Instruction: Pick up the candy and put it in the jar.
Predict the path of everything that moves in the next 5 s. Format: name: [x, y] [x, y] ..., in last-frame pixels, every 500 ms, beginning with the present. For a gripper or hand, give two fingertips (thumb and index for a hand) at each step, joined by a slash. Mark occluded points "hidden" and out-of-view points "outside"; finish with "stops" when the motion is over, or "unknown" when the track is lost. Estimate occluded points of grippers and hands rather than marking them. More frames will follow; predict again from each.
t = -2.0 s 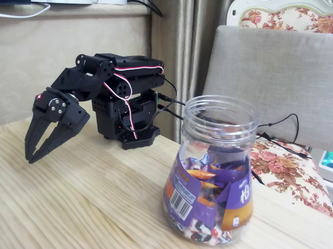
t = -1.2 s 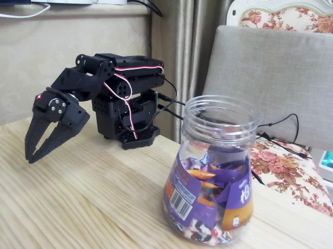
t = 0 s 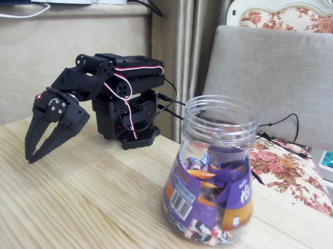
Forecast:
purple and orange wrapped candy: [202, 175] [202, 175] [202, 175] [203, 175] [215, 150] [156, 137] [172, 248] [172, 248] [172, 248] [170, 248] [169, 248]
human hand: outside outside outside [151, 136]/[210, 179] [198, 82]/[232, 145] [143, 97]/[168, 134] [122, 104]/[139, 153] outside outside outside outside

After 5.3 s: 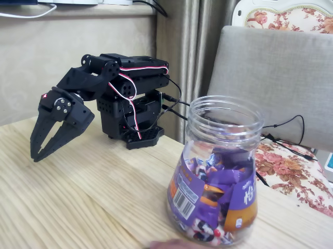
purple and orange wrapped candy: [168, 248] [83, 232] [64, 241] [59, 243] stops
black robot gripper: [33, 158]/[35, 161] [33, 158]/[35, 161] [33, 158]/[35, 161] [33, 158]/[35, 161] [33, 158]/[35, 161] [33, 158]/[35, 161] [32, 157]/[35, 161] [37, 159]/[42, 163] [35, 154]/[50, 161] [17, 75]/[49, 95] [25, 71]/[64, 89]
human hand: [174, 248]/[151, 245] [139, 248]/[93, 243] [148, 248]/[102, 242] outside outside outside outside outside outside outside outside

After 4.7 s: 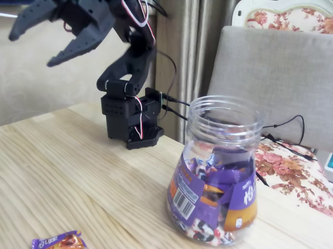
purple and orange wrapped candy: [59, 243] [59, 243] [59, 243] [59, 243] [59, 243] [59, 243] [59, 243] [58, 244] [56, 245] [84, 241] [82, 246]
black robot gripper: [11, 39]/[49, 65] [33, 92]/[74, 106] [64, 130]/[96, 130] [66, 179]/[100, 165] [50, 223]/[90, 198] [53, 248]/[84, 215] [42, 248]/[76, 218] [40, 248]/[73, 228] [41, 248]/[71, 239] [65, 239]/[74, 232] [50, 248]/[74, 230]

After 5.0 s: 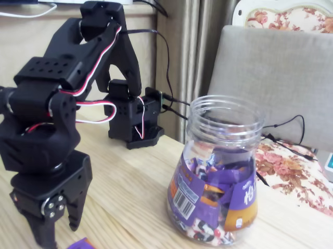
purple and orange wrapped candy: [82, 246] [82, 246] [82, 246] [82, 246] [84, 246] [86, 246] [91, 243] [91, 220] [93, 148] [163, 103] [223, 70]
black robot gripper: [50, 248]/[74, 230] [45, 248]/[84, 225] [45, 248]/[90, 240] [61, 248]/[101, 245] [68, 248]/[102, 244] [72, 248]/[100, 245] [75, 248]/[100, 241] [75, 229]/[98, 214] [74, 152]/[99, 142] [153, 106]/[160, 102] [222, 73]/[213, 73]

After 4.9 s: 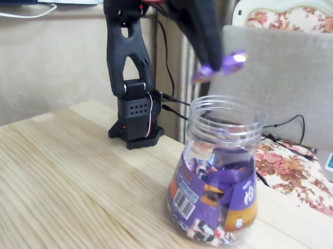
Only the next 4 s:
purple and orange wrapped candy: [219, 67] [240, 81] [239, 106] [217, 171] stops
black robot gripper: [216, 70]/[209, 71] [242, 84]/[230, 84] [252, 89]/[239, 91] [245, 81]/[232, 88] [213, 86]/[211, 87] [139, 104]/[141, 104] [35, 131]/[38, 135] [23, 151]/[26, 155] [32, 157]/[34, 161]

